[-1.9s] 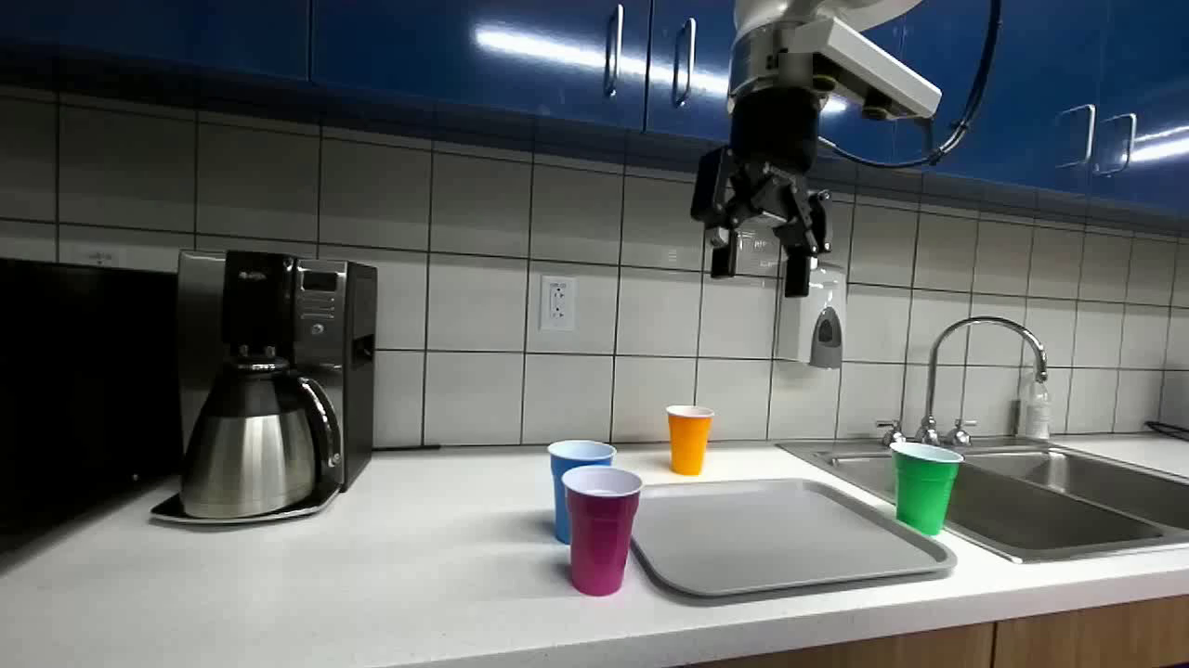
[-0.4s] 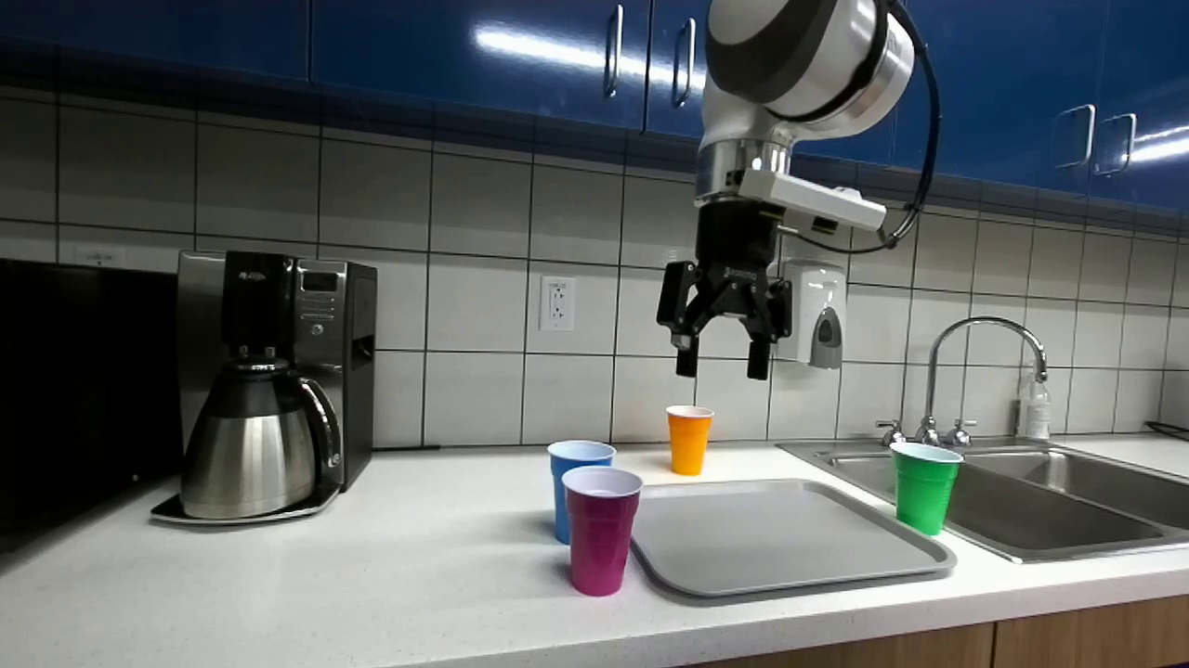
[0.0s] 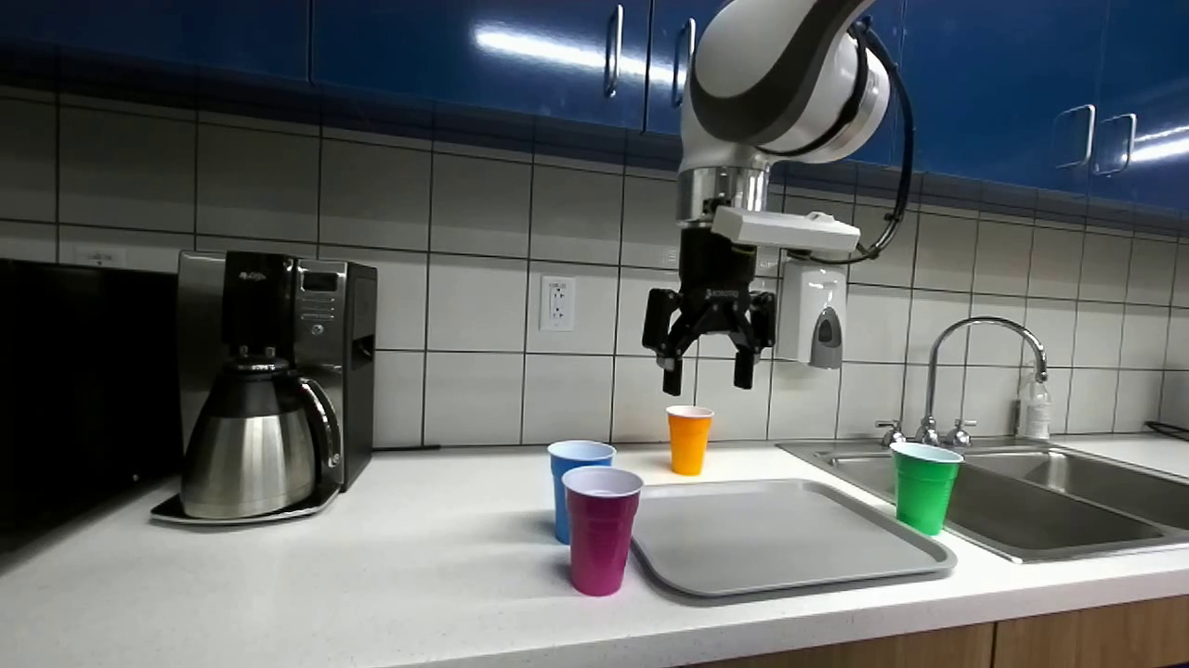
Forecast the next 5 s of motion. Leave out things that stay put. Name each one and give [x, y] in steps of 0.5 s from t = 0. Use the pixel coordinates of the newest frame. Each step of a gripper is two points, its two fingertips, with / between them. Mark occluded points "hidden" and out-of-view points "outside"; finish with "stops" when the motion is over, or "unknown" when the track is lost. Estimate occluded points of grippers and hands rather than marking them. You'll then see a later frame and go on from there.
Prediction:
magenta plastic cup: [600, 529] [600, 529] [600, 529] [600, 529] [600, 529] [600, 529] [600, 529] [598, 529] [594, 527] [584, 512] [579, 478]
gripper: [738, 386]/[676, 393] [730, 406]/[667, 417] [717, 431]/[651, 442] [695, 448]/[629, 459] [671, 464]/[604, 475] [661, 469]/[595, 479] [655, 483]/[589, 492] [635, 499]/[601, 505] [625, 500]/[622, 500] [614, 495]/[612, 496] [603, 451]/[600, 451]

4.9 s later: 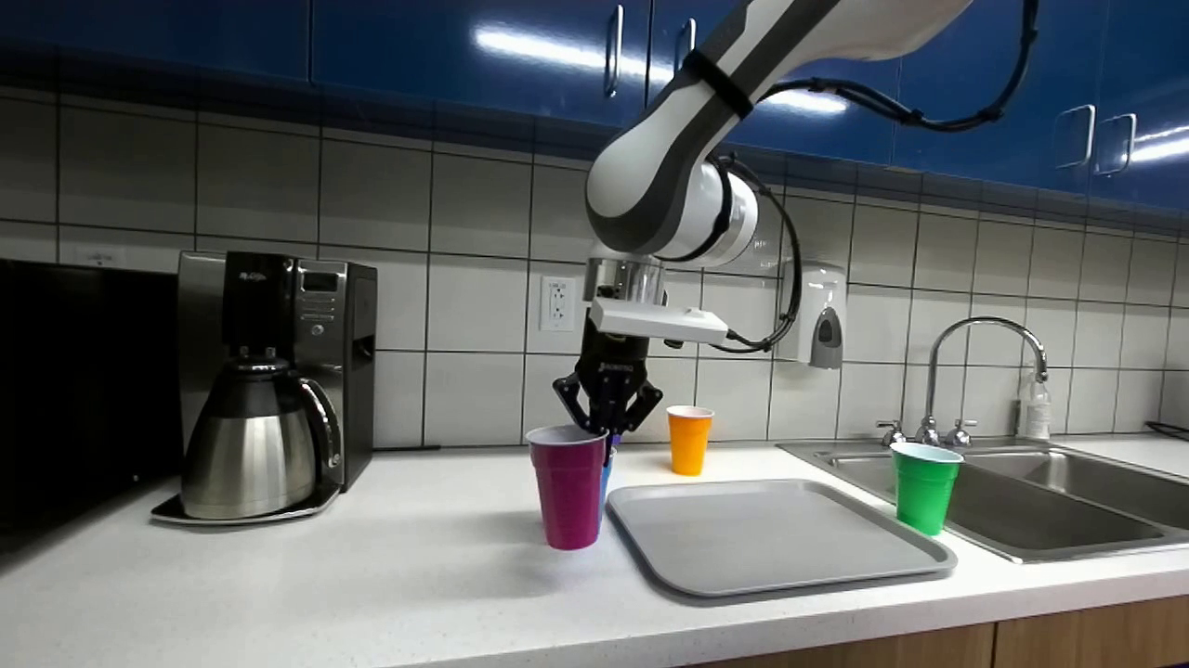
magenta plastic cup: [568, 484] [608, 462] [648, 445] [681, 459] [704, 479] [710, 492] [708, 503] [710, 511] [713, 517] stops
gripper: [600, 464]/[598, 464] [631, 431]/[629, 431] [676, 428]/[675, 428] [708, 440]/[707, 440] [732, 461]/[730, 461] [737, 473]/[735, 473] [735, 482]/[733, 482] [734, 493]/[732, 493] [732, 495]/[730, 495] [748, 496]/[717, 498] [760, 478]/[704, 480]

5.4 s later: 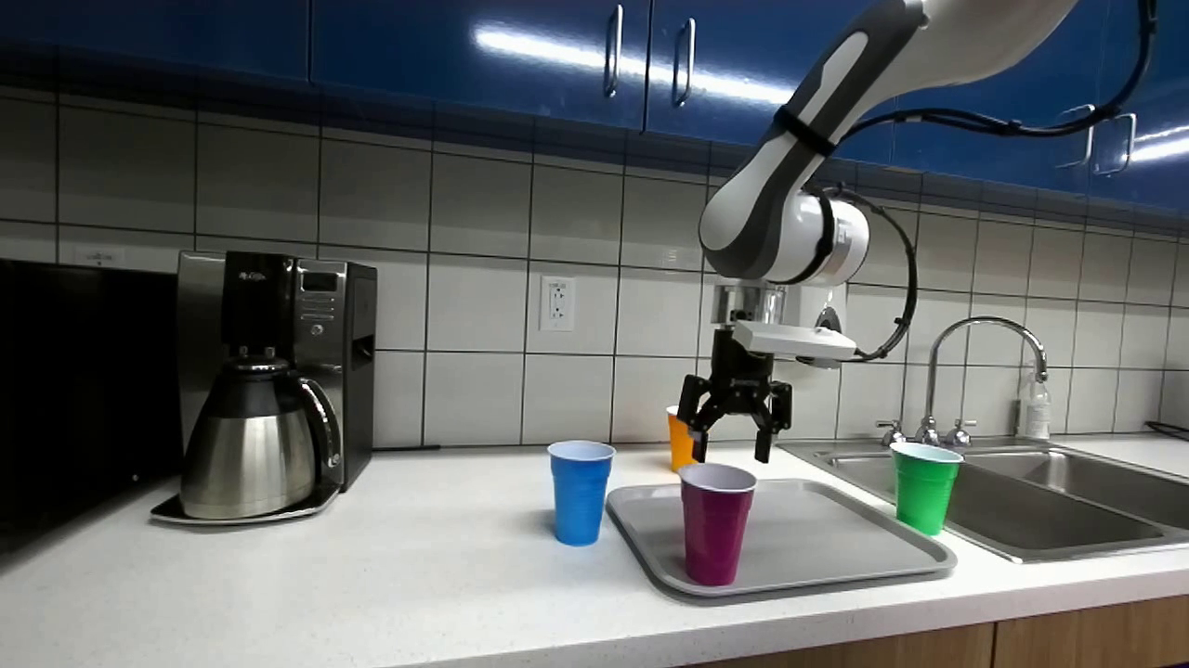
gripper: [758, 461]/[702, 462] [749, 428]/[694, 428] [727, 415]/[674, 414] [690, 421]/[638, 422] [669, 433]/[617, 436] [649, 438]/[596, 441] [637, 446]/[585, 450] [634, 449]/[583, 453] [634, 449]/[583, 453] [634, 453]/[583, 457] [634, 464]/[583, 468]

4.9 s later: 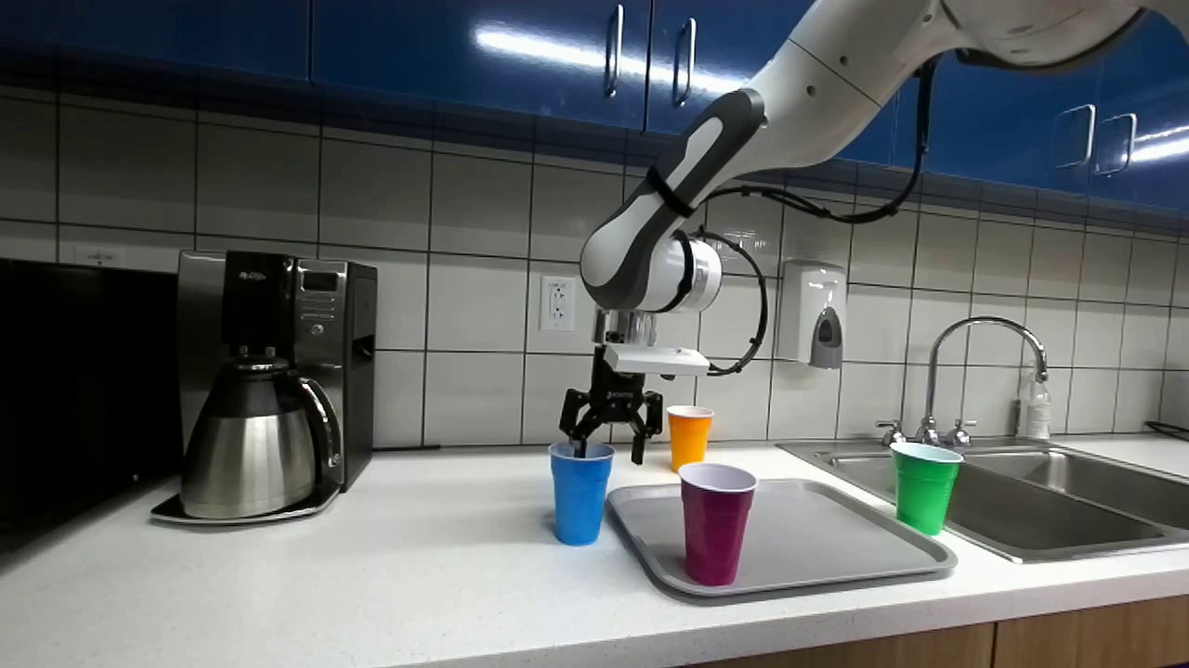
blue plastic cup: [580, 490] [580, 490] [580, 490] [583, 487] [586, 479] [590, 470] [602, 446] [619, 440] [640, 453] [650, 460] [658, 466]
gripper: [634, 462]/[583, 467] [629, 469]/[586, 473] [614, 480]/[602, 481] [608, 483]/[606, 483] [605, 479]/[603, 479] [609, 466]/[607, 466] [626, 441]/[624, 441] [643, 435]/[642, 435] [665, 449]/[664, 449] [676, 456]/[674, 456] [683, 460]/[681, 460]

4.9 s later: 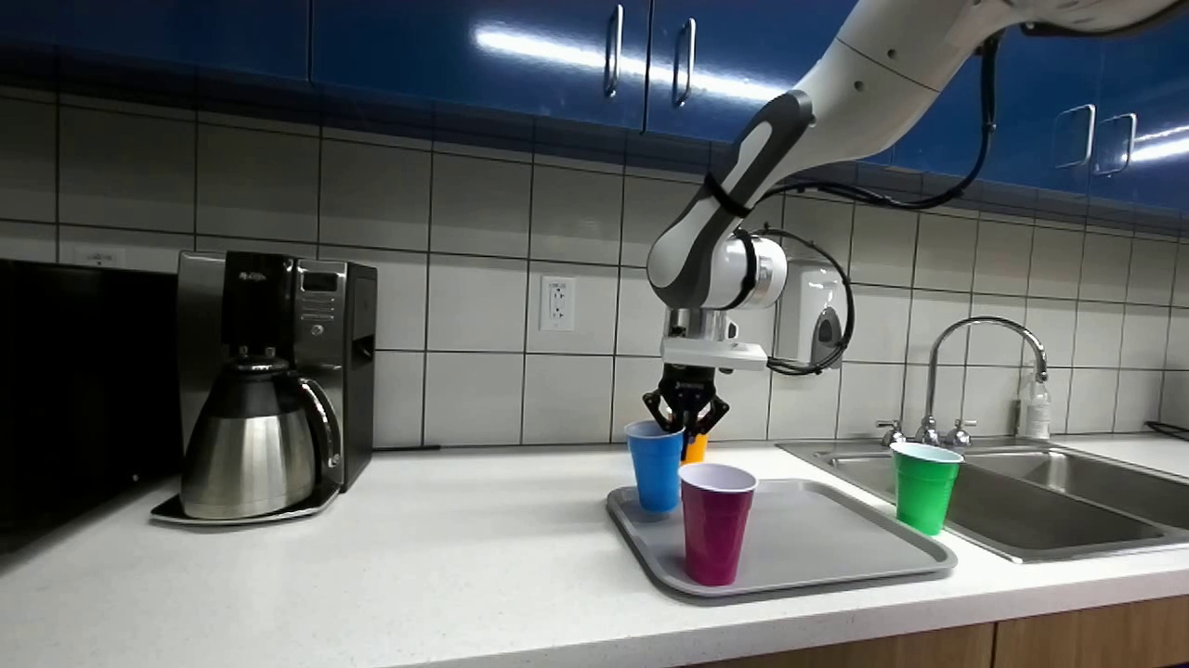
gripper: [681, 459]/[679, 458] [688, 463]/[687, 463] [686, 466]/[684, 465] [689, 472]/[685, 471] [707, 476]/[670, 472] [717, 468]/[661, 462] [714, 440]/[659, 434] [714, 416]/[661, 413] stops

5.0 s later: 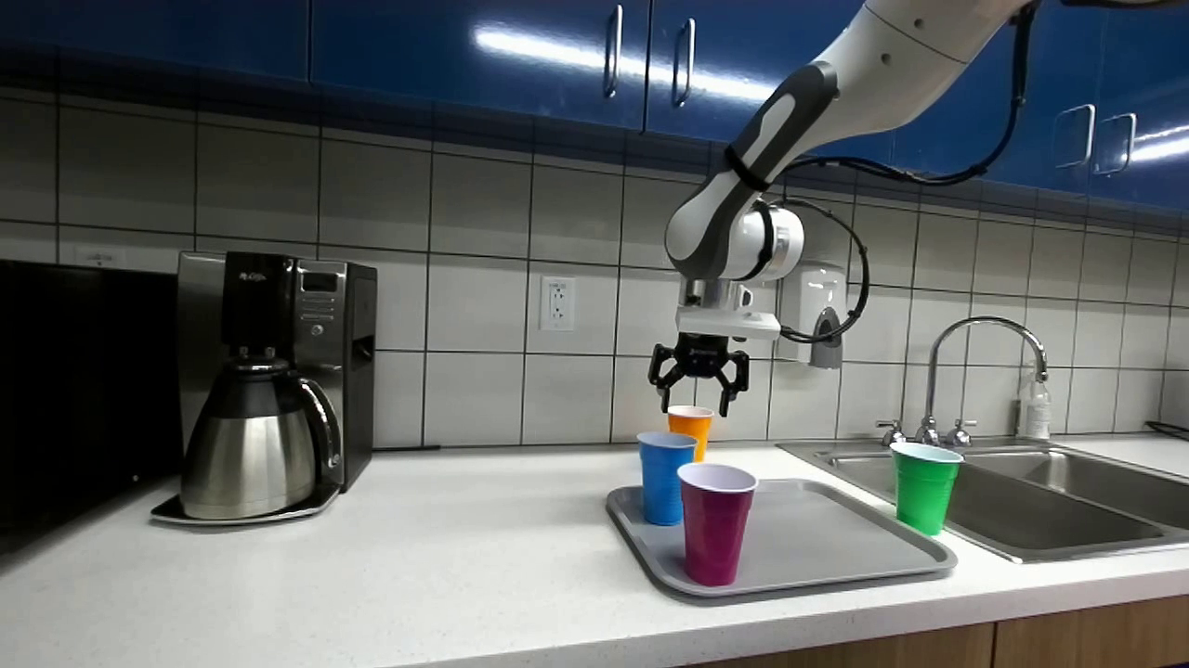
gripper: [720, 414]/[667, 412] [738, 415]/[686, 412] [742, 421]/[692, 418] [731, 420]/[683, 414] [732, 411]/[686, 404] [736, 417]/[691, 409] [741, 429]/[696, 421] [741, 433]/[698, 425] [727, 436]/[710, 432] [716, 433]/[714, 433] [711, 429]/[708, 428]

